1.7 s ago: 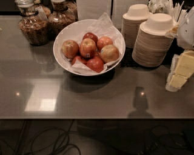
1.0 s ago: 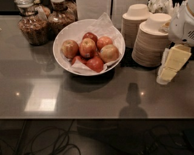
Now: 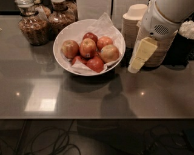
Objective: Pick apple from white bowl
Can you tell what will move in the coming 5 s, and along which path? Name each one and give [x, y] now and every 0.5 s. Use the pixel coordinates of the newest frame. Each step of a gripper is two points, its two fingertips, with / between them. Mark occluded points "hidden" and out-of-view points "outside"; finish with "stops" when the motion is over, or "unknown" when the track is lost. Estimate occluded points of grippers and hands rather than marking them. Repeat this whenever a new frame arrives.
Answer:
robot gripper with yellow fingers: [132, 71]/[138, 26] [110, 69]/[121, 29] [99, 68]/[113, 31] [91, 66]/[106, 31] [82, 61]/[95, 26] [80, 60]/[91, 27] [78, 58]/[88, 28] [81, 65]/[90, 33] [79, 60]/[87, 33] [81, 56]/[86, 37] [82, 55]/[86, 38]

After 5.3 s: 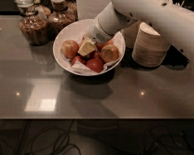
robot gripper with yellow fingers: [82, 55]/[86, 38] [81, 61]/[89, 35] [82, 59]/[88, 38] [84, 56]/[88, 40] [83, 56]/[88, 40] [83, 56]/[88, 40] [83, 57]/[88, 40] [83, 57]/[88, 40] [83, 57]/[88, 40] [82, 58]/[88, 39] [82, 59]/[89, 39]

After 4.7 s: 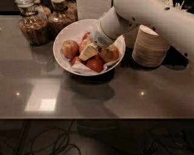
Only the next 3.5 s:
red-yellow apple with sticker: [87, 48] [87, 48] [87, 48] [87, 48] [87, 48] [87, 48] [83, 45] [79, 43]
robot gripper with yellow fingers: [82, 59]/[89, 39] [83, 58]/[89, 39] [83, 58]/[89, 40] [84, 57]/[89, 40] [84, 57]/[89, 40] [83, 57]/[89, 40] [79, 53]/[85, 36] [76, 51]/[82, 34]

